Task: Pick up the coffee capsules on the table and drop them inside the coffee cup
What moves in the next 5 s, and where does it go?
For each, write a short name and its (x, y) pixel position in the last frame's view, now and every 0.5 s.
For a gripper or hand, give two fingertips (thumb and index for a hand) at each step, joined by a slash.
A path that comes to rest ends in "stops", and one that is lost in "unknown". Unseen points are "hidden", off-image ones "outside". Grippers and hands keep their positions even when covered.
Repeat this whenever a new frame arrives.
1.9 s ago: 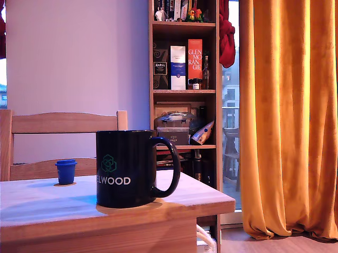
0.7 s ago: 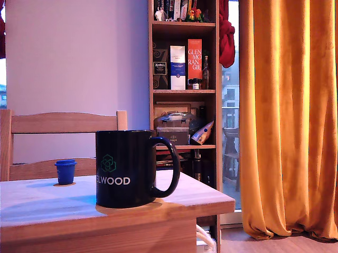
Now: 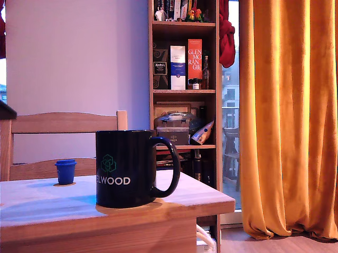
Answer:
blue coffee capsule: (66, 172) (66, 172) (66, 172) (66, 172) (68, 172) (70, 171) (73, 168) (82, 116) (104, 82) (126, 95) (127, 98)
gripper: (12, 114)/(12, 114) (23, 156)/(23, 156) (27, 165)/(47, 163) (47, 169)/(70, 170) (57, 177)/(79, 178) (69, 176)/(78, 175) (74, 176)/(83, 175) (80, 123)/(87, 118) (112, 87)/(118, 80) (125, 105)/(134, 102) (128, 106)/(136, 104)

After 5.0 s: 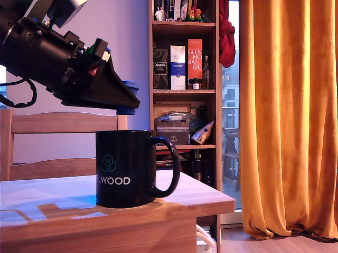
gripper: (128, 106)/(136, 104) (128, 112)/(138, 109) (124, 117)/(140, 112) (122, 81)/(122, 81) (66, 85)/(66, 85) (30, 67)/(30, 67) (23, 61)/(23, 61) outside outside outside outside

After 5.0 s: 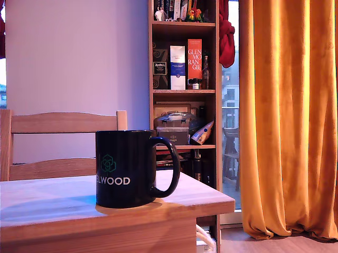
gripper: outside outside outside outside outside outside outside outside/(7, 188) outside outside/(4, 189) (20, 132)/(30, 128)

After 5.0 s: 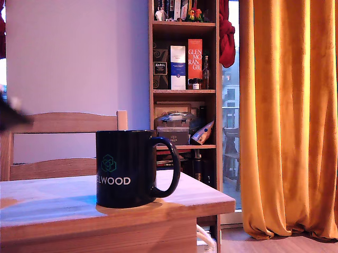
beige coffee capsule: (14, 114) (32, 70) (61, 76) (97, 74) (107, 82) (118, 90) hidden hidden hidden hidden hidden
pale green coffee capsule: hidden hidden hidden hidden hidden hidden hidden hidden (56, 187) (56, 184) (48, 184)
human hand: outside outside outside outside outside outside outside (53, 199)/(72, 192) (48, 195)/(67, 202) outside outside
gripper: (20, 132)/(30, 128) (43, 83)/(50, 76) (73, 91)/(80, 83) (106, 93)/(115, 86) (123, 106)/(133, 100) (127, 106)/(138, 98) (126, 105)/(149, 87) (136, 90)/(141, 86) (99, 98)/(99, 98) (34, 67)/(34, 67) (6, 74)/(6, 74)

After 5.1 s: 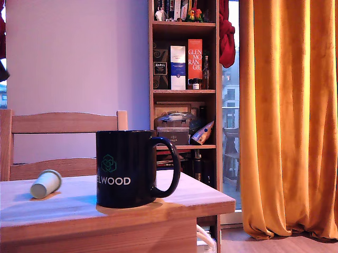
pale green coffee capsule: (46, 184) (49, 184) (49, 184) (47, 184) (46, 184) (47, 184) (48, 184) (48, 184) (48, 184) (50, 184) (53, 183)
gripper: (3, 76)/(3, 76) outside outside/(1, 81) outside/(12, 92) (8, 97)/(43, 91) (11, 140)/(43, 133) (3, 162)/(33, 159) (20, 161)/(48, 158) (31, 177)/(59, 177) (37, 193)/(64, 193) (40, 192)/(58, 192)

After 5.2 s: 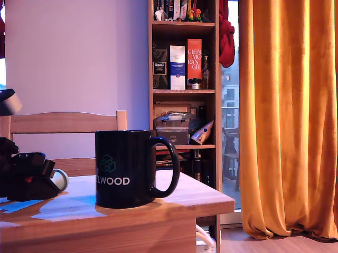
pale green coffee capsule: (54, 183) (62, 159) (69, 90) (98, 69) (123, 82) (133, 119) (134, 121) hidden hidden hidden hidden
gripper: (44, 192)/(55, 192) (49, 186)/(60, 186) (64, 97)/(74, 94) (86, 88)/(95, 82) (117, 94)/(126, 88) (123, 131)/(133, 127) (124, 132)/(134, 128) (124, 125)/(140, 119) (125, 124)/(144, 115) (133, 113)/(139, 110) (95, 61)/(95, 61)

